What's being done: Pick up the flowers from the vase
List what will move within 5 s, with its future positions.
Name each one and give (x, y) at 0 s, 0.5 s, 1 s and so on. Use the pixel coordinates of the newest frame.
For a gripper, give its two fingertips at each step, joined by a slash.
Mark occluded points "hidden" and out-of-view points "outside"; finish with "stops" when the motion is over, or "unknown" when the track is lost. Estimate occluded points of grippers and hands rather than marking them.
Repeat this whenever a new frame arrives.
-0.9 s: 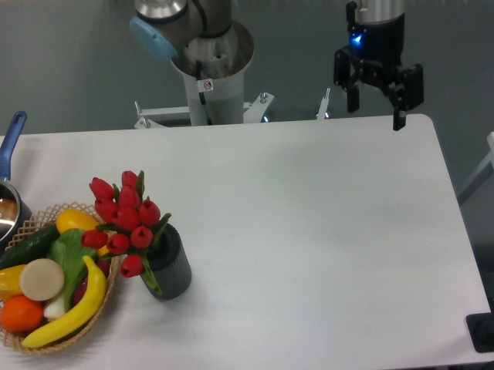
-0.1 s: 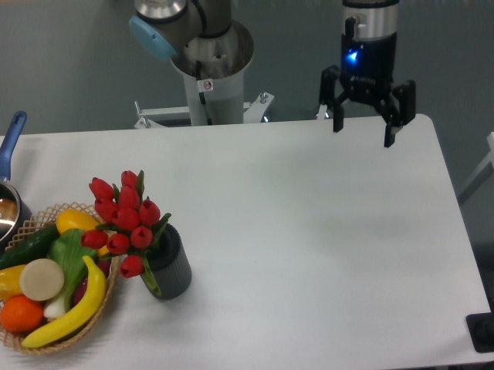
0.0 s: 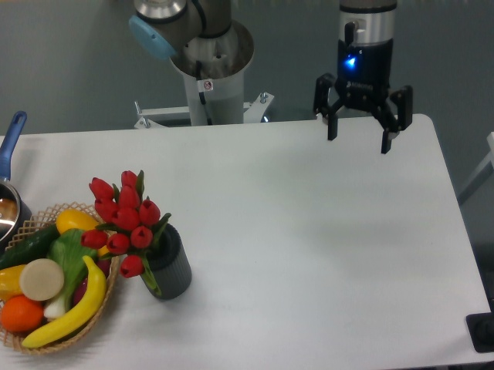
gripper: (381, 153)/(331, 142) (361, 181)/(308, 170) (289, 228)/(243, 209) (234, 232)/(197, 203) (198, 226)/(166, 193) (183, 228)/(153, 193) (170, 242)/(143, 206) (158, 246)/(133, 208) (151, 252)/(127, 214) (147, 256)/(125, 220) (138, 249)/(126, 229)

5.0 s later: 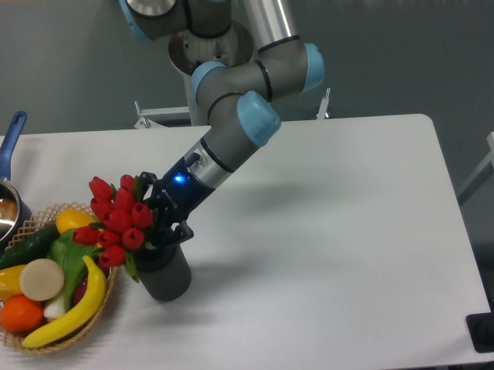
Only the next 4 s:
red tulip bouquet: (123, 227) (123, 224) (126, 218) (133, 212) (142, 197) (163, 172) (188, 150) (273, 156) (340, 175)
gripper: (138, 249)/(126, 229) (138, 247)/(128, 230) (138, 241)/(126, 224) (143, 241)/(127, 223) (144, 226)/(127, 208) (158, 205)/(140, 187) (181, 189)/(161, 170) (253, 201)/(230, 184) (340, 210)/(316, 198)

